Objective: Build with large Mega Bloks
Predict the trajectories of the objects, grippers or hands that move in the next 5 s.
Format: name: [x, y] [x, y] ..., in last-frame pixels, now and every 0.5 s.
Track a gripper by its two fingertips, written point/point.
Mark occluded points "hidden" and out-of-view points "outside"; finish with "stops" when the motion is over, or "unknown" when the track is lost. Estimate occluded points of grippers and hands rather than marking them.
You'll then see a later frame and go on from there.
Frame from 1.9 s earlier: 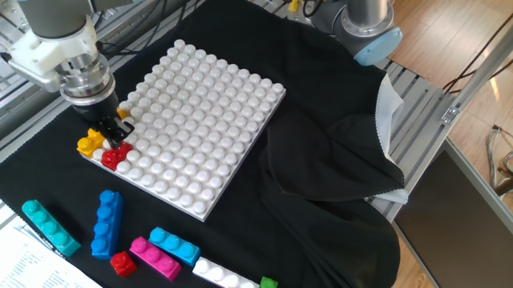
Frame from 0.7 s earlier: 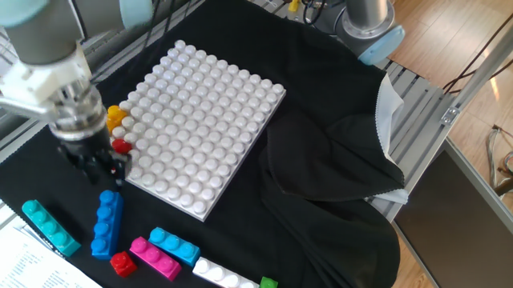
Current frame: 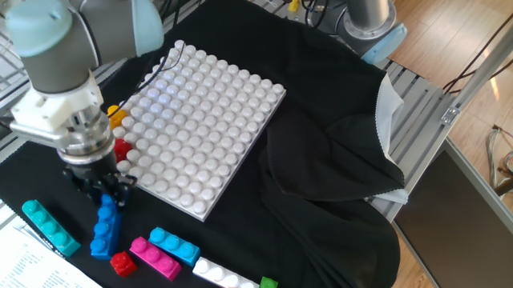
dark blue four-stud block: [106, 225] [103, 220] [106, 196] [113, 186] [121, 176] [132, 164] [140, 157] [146, 154] stops
gripper: [123, 212]/[100, 206] [112, 210]/[109, 210] [113, 181]/[112, 180] [130, 161]/[129, 161] [129, 161]/[129, 161] [140, 150]/[140, 150] [149, 142]/[149, 142] [155, 138]/[155, 138] [157, 144]/[156, 144] [161, 142]/[146, 136] [147, 151]/[121, 146]

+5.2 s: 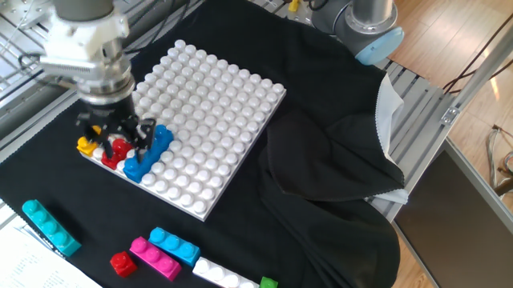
teal four-stud block: [51, 229] [51, 229] [51, 229] [51, 229] [51, 229] [51, 229] [51, 229] [51, 229] [53, 226] [59, 210] [69, 194]
gripper: [139, 161]/[112, 158] [125, 167]/[106, 164] [107, 175]/[77, 176] [91, 191]/[56, 200] [89, 201]/[55, 211] [87, 194]/[54, 202] [76, 207]/[36, 222] [75, 220]/[32, 240] [79, 227]/[42, 247] [76, 231]/[65, 237] [74, 208]/[73, 208]

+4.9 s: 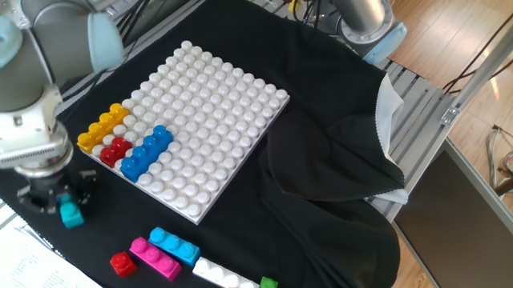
teal four-stud block: [63, 197] [91, 183] [118, 169] [142, 163] [153, 169] [152, 174] [151, 179] [163, 167] [167, 166] stops
gripper: [72, 216]/[71, 216] [85, 189]/[84, 190] [112, 180]/[112, 179] [133, 180]/[133, 180] [150, 187]/[149, 187] [149, 187]/[149, 187] [142, 198]/[142, 197] [153, 185]/[153, 184] [159, 182]/[158, 182] [159, 185]/[159, 185] [164, 179]/[153, 172]

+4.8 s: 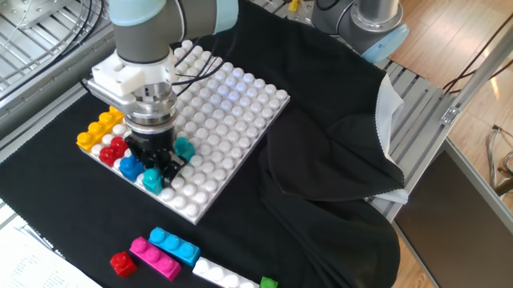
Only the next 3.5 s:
gripper: [160, 181]/[158, 180] [169, 178]/[150, 167] [160, 172]/[159, 171] [158, 171]/[157, 171] [159, 158]/[158, 158] [160, 147]/[159, 146] [173, 146]/[163, 142] [184, 158]/[159, 144]

